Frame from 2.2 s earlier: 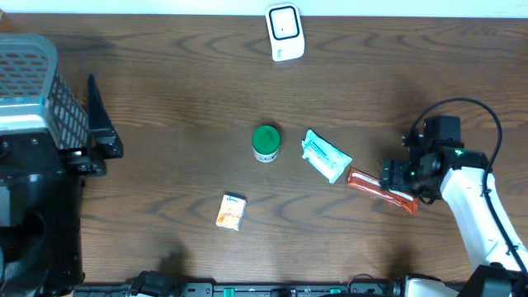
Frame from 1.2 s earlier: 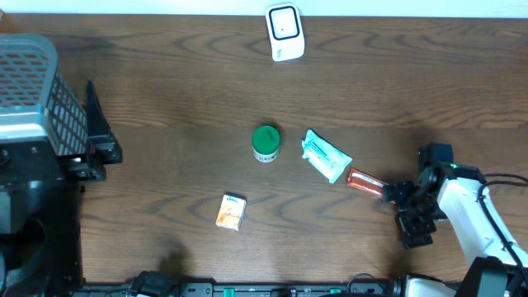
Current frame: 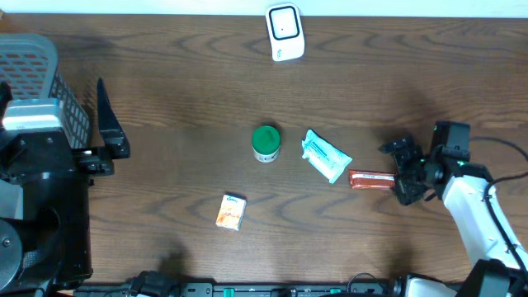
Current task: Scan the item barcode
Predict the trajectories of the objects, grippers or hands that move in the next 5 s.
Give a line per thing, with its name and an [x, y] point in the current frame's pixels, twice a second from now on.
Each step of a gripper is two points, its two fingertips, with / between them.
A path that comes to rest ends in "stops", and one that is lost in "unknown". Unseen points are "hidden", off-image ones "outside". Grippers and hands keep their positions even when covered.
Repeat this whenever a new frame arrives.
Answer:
red snack bar: [386, 181] [386, 181] [386, 181] [386, 181] [386, 181] [386, 181] [387, 179] [389, 169] [357, 112] [321, 69] [301, 95]
robot's left gripper: outside/[90, 77] outside/[87, 75] outside/[93, 78] [39, 107]/[120, 111] [41, 108]/[121, 113] [46, 113]/[124, 119] [46, 113]/[124, 119] [49, 117]/[126, 123] stops
robot's right gripper: [380, 146]/[393, 182] [408, 73]/[456, 64] [408, 98]/[443, 74] [396, 175]/[411, 138] [392, 205]/[401, 171] [401, 195]/[411, 165] [397, 199]/[406, 173] [400, 171]/[400, 171] [365, 109]/[365, 109] [327, 64]/[327, 64] [304, 116]/[304, 116]

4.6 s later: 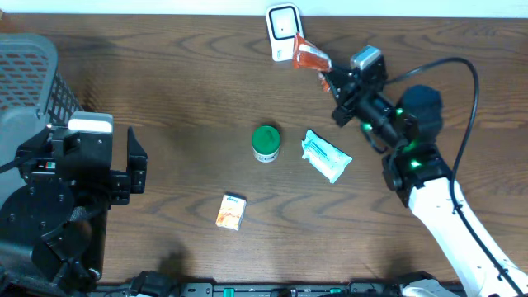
red snack bar: [314, 62] [297, 104] [286, 121] [273, 97] [282, 42] [286, 28] [286, 27] [283, 23] [291, 20] [338, 21] hidden
robot's right gripper: [320, 71]/[320, 71] [305, 119]/[305, 119] [301, 116]/[301, 116] [286, 102]/[286, 102] [285, 47]/[285, 47] [252, 22]/[252, 22] [276, 39]/[276, 39] [280, 28]/[280, 28] [275, 15]/[275, 15] [397, 43]/[397, 43] outside

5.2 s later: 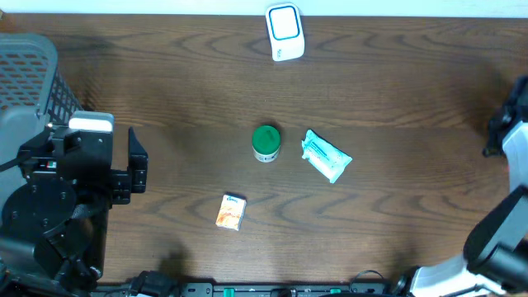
robot's right gripper: outside [515, 155]/outside [415, 95]/[415, 95] [313, 135]/[313, 135] [317, 150]/[317, 150] [323, 138]/[323, 138] [311, 151]/[311, 151] [307, 155]/[310, 155] [331, 145]/[363, 149] [337, 150]/[337, 150] [324, 164]/[324, 164]

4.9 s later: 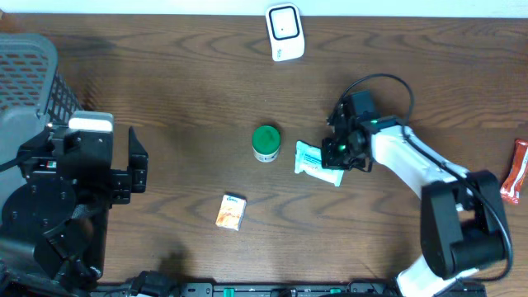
light teal wipes packet: [320, 163] [319, 163] [325, 162] [325, 162] [325, 162] [325, 162] [325, 162] [327, 163] [331, 165] stops
white jar with green lid: [266, 144] [266, 144] [266, 144] hidden [266, 144] [262, 153] [256, 165] [246, 175] [239, 176] [232, 177] [231, 176]
robot's left gripper: [52, 118]/[127, 124] [171, 119]/[221, 148] [273, 149]/[275, 149] [307, 149]/[309, 149] [318, 137]/[319, 137] [320, 144]/[321, 144] [322, 157]/[323, 157] [307, 160]/[308, 160] [288, 151]/[289, 151] [291, 154]/[304, 150] [291, 155]/[310, 149]
robot's right gripper: [324, 163]/[324, 163] [325, 163]/[325, 163] [331, 162]/[331, 162] [331, 162]/[331, 162] [332, 162]/[332, 162] [332, 162]/[332, 162] [332, 162]/[332, 162] [332, 162]/[332, 162] [331, 166]/[346, 168] [343, 160]/[371, 167] [338, 160]/[358, 166]

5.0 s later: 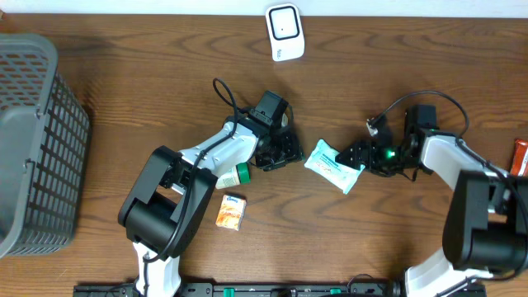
light teal wipes packet: [334, 166] [322, 167] [360, 162] [360, 164] [314, 183] [313, 188] [313, 190] [310, 193] [306, 192] [303, 179] [301, 156]
robot's left gripper: [291, 155]/[310, 149] [291, 154]/[310, 149] [275, 131]/[304, 127] [216, 74]/[253, 68] [134, 76]/[173, 65] [138, 88]/[176, 75] [141, 101]/[178, 88] [142, 104]/[179, 90] [144, 116]/[181, 101] stops
robot's right gripper: [338, 160]/[358, 166] [341, 170]/[341, 170] [395, 156]/[395, 156] [375, 167]/[375, 167] [284, 220]/[312, 204] [290, 191]/[329, 182] [323, 167]/[353, 164] [311, 182]/[327, 176] [316, 189]/[317, 189] [314, 175]/[314, 175] [318, 152]/[318, 152]

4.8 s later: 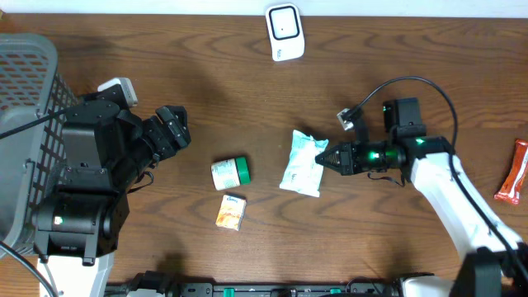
light teal wipes packet: [304, 163] [301, 150] [326, 173] [337, 181] stops
robot's left gripper: [144, 115]/[181, 102] [144, 119]/[182, 105] [145, 123]/[183, 110] [147, 126]/[184, 113] [147, 126]/[185, 113] [148, 130]/[185, 116] [148, 133]/[185, 120] [148, 134]/[186, 120] [149, 136]/[186, 122] stops
robot's right gripper: [318, 158]/[318, 158] [313, 142]/[313, 142] [340, 167]/[340, 167] [329, 169]/[356, 186] [353, 170]/[383, 188] [345, 153]/[371, 168] [339, 145]/[362, 159] [353, 173]/[372, 199] [351, 169]/[368, 193] [342, 167]/[360, 188] [338, 166]/[356, 183]

